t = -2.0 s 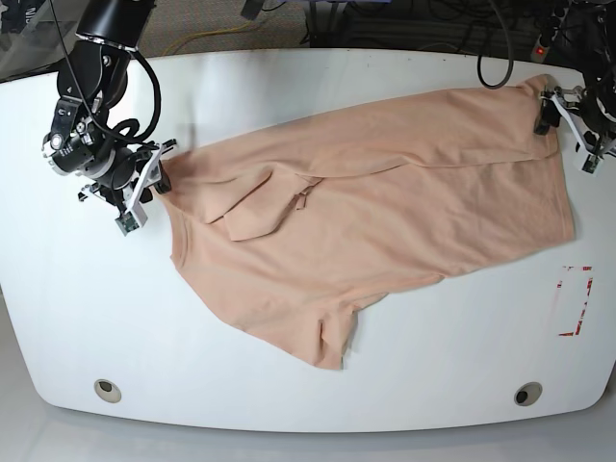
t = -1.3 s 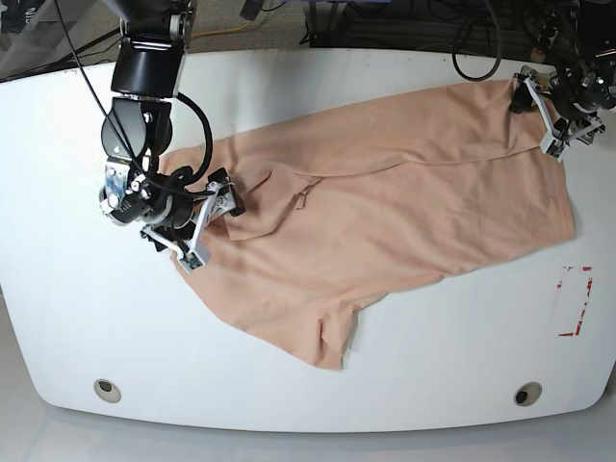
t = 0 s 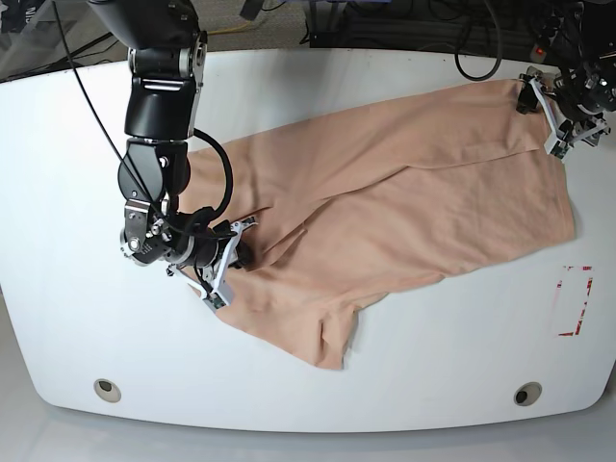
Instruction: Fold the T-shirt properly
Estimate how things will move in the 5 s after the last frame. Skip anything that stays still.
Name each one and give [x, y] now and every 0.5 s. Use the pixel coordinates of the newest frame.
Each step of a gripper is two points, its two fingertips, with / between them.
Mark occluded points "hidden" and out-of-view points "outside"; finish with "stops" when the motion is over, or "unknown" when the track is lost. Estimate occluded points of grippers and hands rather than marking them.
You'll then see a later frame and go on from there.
peach T-shirt: [368, 210] [368, 210] [368, 210] [368, 210] [367, 209] [350, 196] [325, 178] stops
robot's left gripper: [558, 138]/[523, 118] [562, 139]/[527, 119] [573, 153]/[537, 133] [576, 162]/[539, 145] [557, 124]/[524, 110] [557, 119]/[540, 111] [567, 144]/[537, 125] [573, 193]/[534, 172] [563, 240]/[523, 224] [586, 245]/[548, 244] [592, 251]/[555, 253]
robot's right gripper: [245, 261]/[244, 262] [254, 272]/[237, 278] [212, 235]/[180, 251] [161, 193]/[128, 202] [167, 186]/[149, 190] [159, 155]/[156, 156] [137, 98]/[124, 101] [149, 132]/[112, 142] [149, 226]/[115, 229] [179, 271]/[149, 270] [200, 274]/[181, 272]

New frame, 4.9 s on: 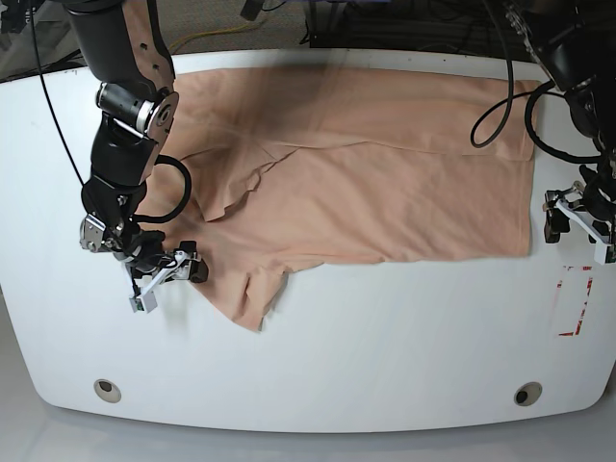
peach T-shirt: [322, 174] [322, 174] [322, 174] [327, 177] [345, 190] [347, 187] [347, 187] [350, 187] [352, 189] [351, 194] [358, 197]
robot's left gripper: [594, 249]/[556, 250] [571, 242]/[538, 249] [538, 253]/[509, 258] [524, 254]/[523, 254] [558, 257]/[557, 257] [557, 238]/[556, 238] [558, 230]/[556, 230] [557, 231]/[556, 230] [555, 224]/[554, 224] [555, 225]/[554, 225] [564, 248]/[563, 248]
robot's right gripper: [199, 276]/[172, 273] [192, 270]/[188, 270] [191, 269]/[190, 269] [188, 270]/[188, 270] [142, 285]/[141, 285] [171, 268]/[147, 270] [239, 310]/[207, 306] [281, 295]/[249, 299] [279, 292]/[277, 292] [270, 322]/[268, 323] [241, 322]/[239, 322]

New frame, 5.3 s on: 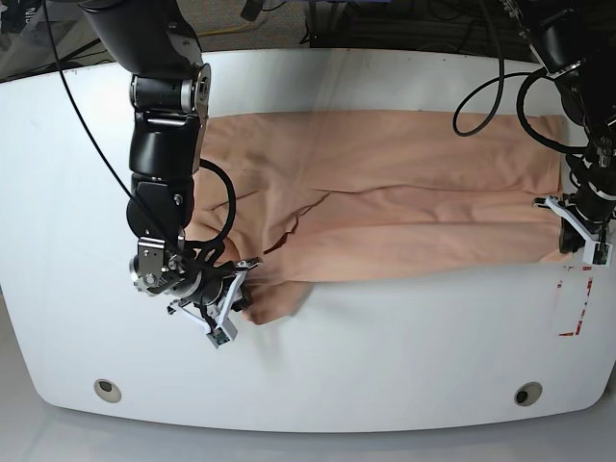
peach T-shirt: [362, 199] [355, 195] [354, 195] [355, 194] [360, 193] [358, 200] [349, 199] [349, 190] [349, 167] [348, 159] [348, 159]
robot's left gripper: [570, 257]/[568, 257] [569, 254]/[567, 253] [568, 252]/[567, 252] [559, 244]/[558, 243] [565, 245]/[564, 245] [569, 246]/[568, 246] [567, 242]/[566, 241] stops
robot's right gripper: [245, 305]/[242, 307] [260, 327]/[225, 335] [266, 312]/[232, 318] [274, 300]/[251, 307] [271, 311]/[270, 311] [269, 311]/[237, 324] [214, 250]/[182, 263] [210, 197]/[181, 208] [221, 129]/[192, 142] [206, 199]/[174, 213] [230, 270]/[202, 278]

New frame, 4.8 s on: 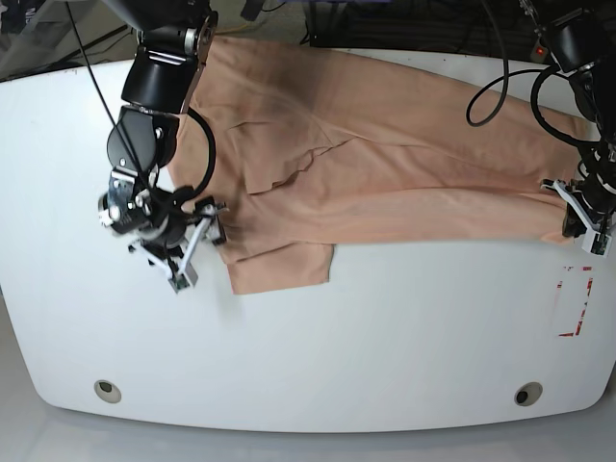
peach T-shirt: [348, 159] [348, 159] [351, 158] [355, 158] [360, 189] [350, 200] [348, 177] [354, 167] stops
robot's left gripper: [570, 242]/[569, 241] [571, 241]/[570, 241] [571, 241]/[570, 241] [571, 241]/[570, 240] [576, 262]/[574, 262] [574, 270]/[574, 270] [568, 237]/[568, 236] [577, 210]/[576, 209] [574, 184]/[574, 183] [579, 193]/[572, 190] [592, 221]/[560, 211]
robot's right gripper: [217, 245]/[188, 255] [236, 281]/[210, 284] [268, 278]/[244, 280] [266, 284]/[265, 285] [223, 315]/[222, 316] [171, 291]/[169, 292] [183, 222]/[181, 223] [216, 159]/[214, 159] [232, 151]/[196, 161] [214, 217]/[181, 221] [215, 220]/[193, 222]

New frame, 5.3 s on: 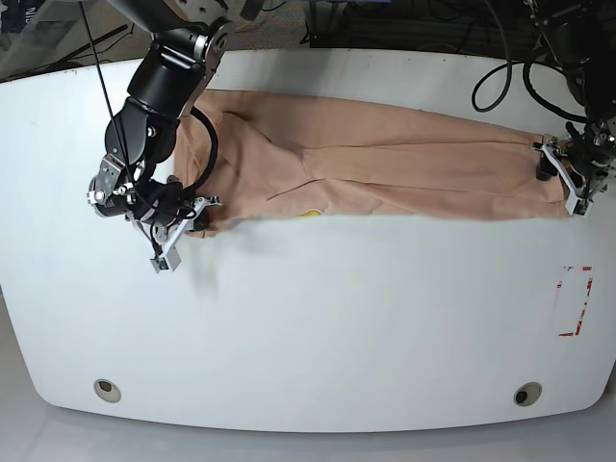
peach T-shirt: [354, 162] [353, 160] [352, 158] [351, 158] [350, 162] [350, 162] [347, 163] [343, 163] [321, 163] stops
robot's left gripper: [568, 194]/[543, 186] [568, 188]/[543, 181] [567, 189]/[542, 182] [592, 219]/[555, 215] [595, 183]/[561, 186] [578, 176]/[548, 180] [554, 176]/[552, 177] [540, 196]/[537, 195] [419, 193]/[416, 190] [388, 193]/[360, 156] [469, 217]/[440, 197]
robot's right gripper: [203, 225]/[202, 225] [173, 214]/[172, 214] [179, 198]/[143, 204] [248, 164]/[215, 173] [263, 178]/[233, 188] [263, 178]/[234, 188] [263, 178]/[233, 188] [263, 179]/[233, 188] [263, 183]/[233, 193] [263, 184]/[233, 193] [250, 199]/[217, 211]

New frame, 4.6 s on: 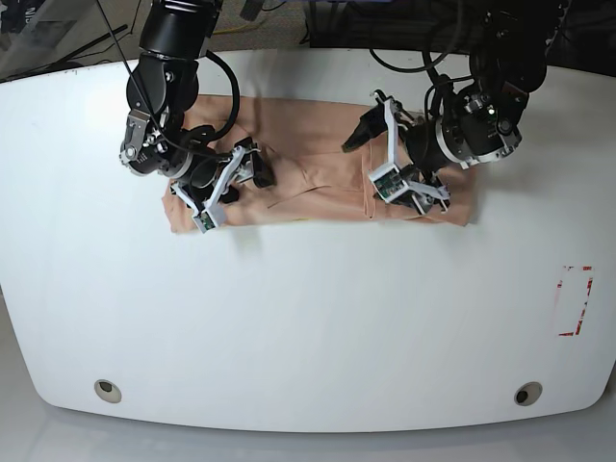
peach T-shirt: [320, 164] [318, 164] [317, 165] [314, 164] [274, 182] [252, 202] [268, 205] [290, 201] [313, 196] [320, 199] [316, 206]
robot's left gripper: [377, 199]/[350, 160] [469, 203]/[447, 188] [452, 177]/[451, 176] [443, 168]/[443, 167] [384, 174]/[384, 174] [306, 176]/[306, 175] [296, 175]/[296, 174] [307, 188]/[307, 188] [359, 195]/[359, 194] [378, 160]/[377, 159] [364, 182]/[364, 181]
robot's right gripper: [263, 185]/[233, 194] [226, 217]/[193, 226] [161, 190]/[138, 183] [227, 183]/[202, 182] [181, 213]/[179, 213] [145, 253]/[143, 253] [222, 244]/[220, 245] [293, 230]/[291, 232] [310, 231]/[308, 233] [310, 234]/[308, 236] [333, 222]/[331, 224]

